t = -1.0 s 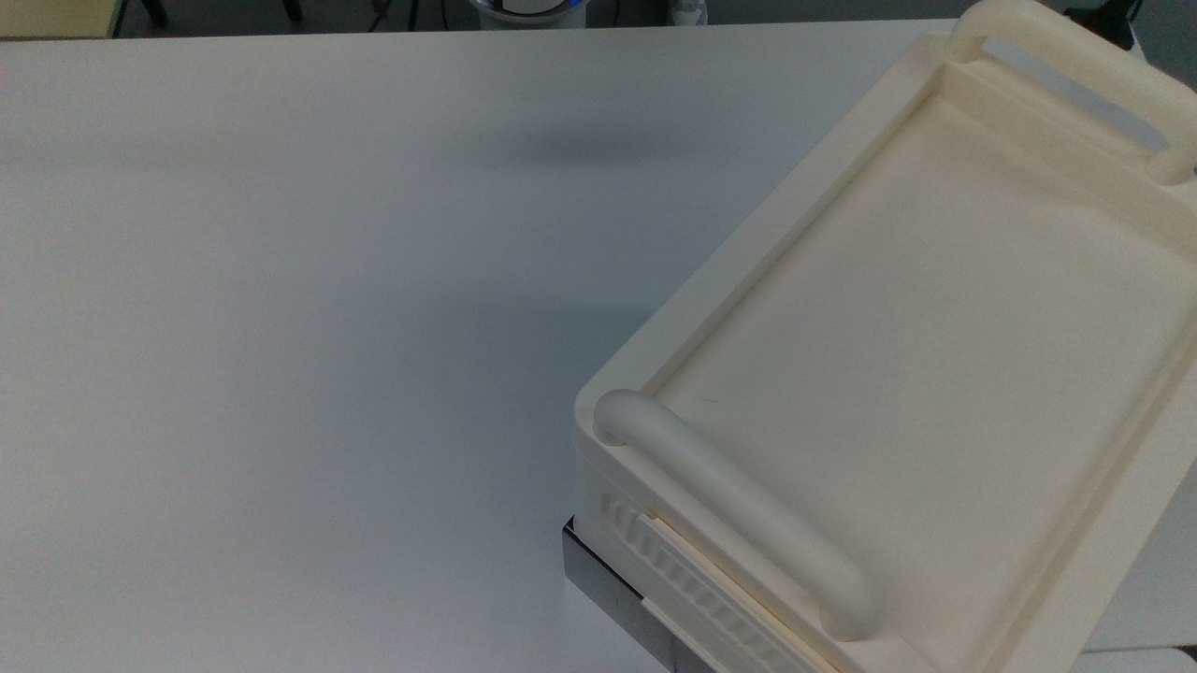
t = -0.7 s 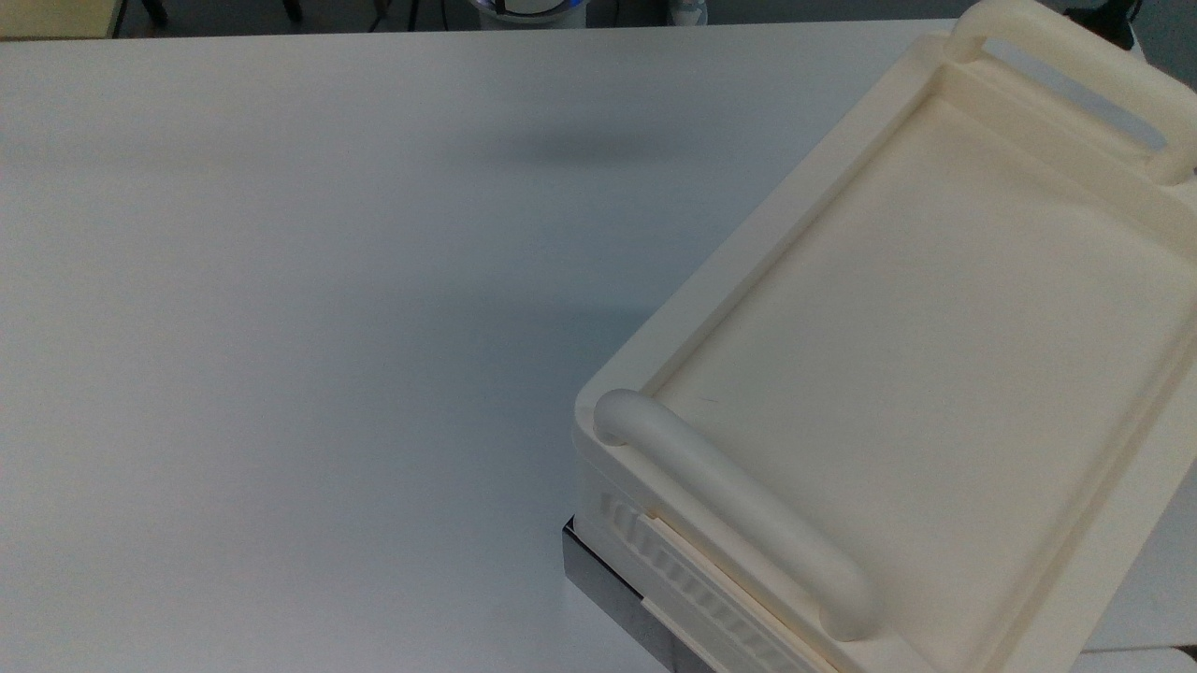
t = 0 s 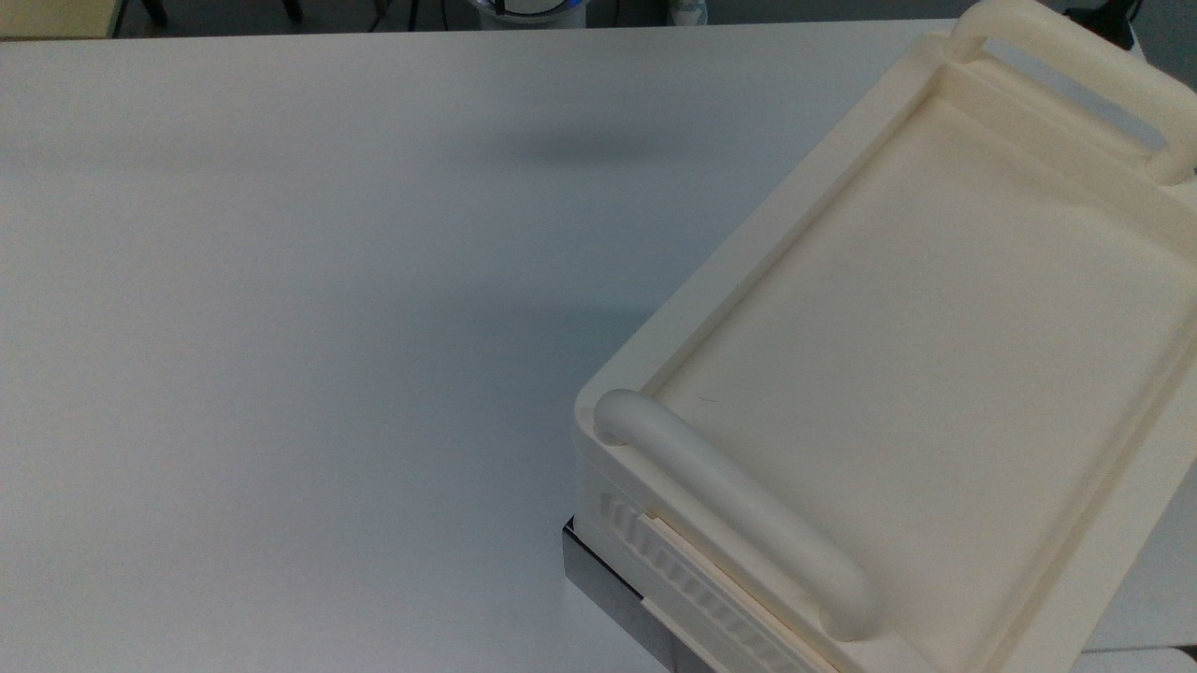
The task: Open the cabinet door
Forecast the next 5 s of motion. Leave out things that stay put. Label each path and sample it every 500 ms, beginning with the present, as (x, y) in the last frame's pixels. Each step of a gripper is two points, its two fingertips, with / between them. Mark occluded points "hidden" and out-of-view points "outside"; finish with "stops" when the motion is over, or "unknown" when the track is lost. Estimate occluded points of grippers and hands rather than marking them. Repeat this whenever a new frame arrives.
gripper: (405, 32)/(511, 27) (405, 32)/(511, 27) (394, 41)/(499, 16) (433, 40)/outside (669, 68)/(701, 43) (751, 133)/(778, 112) (775, 154)/(804, 131) (820, 154)/(848, 130) (833, 182)/(856, 163) (839, 174)/(853, 164) (734, 127)/(748, 117)

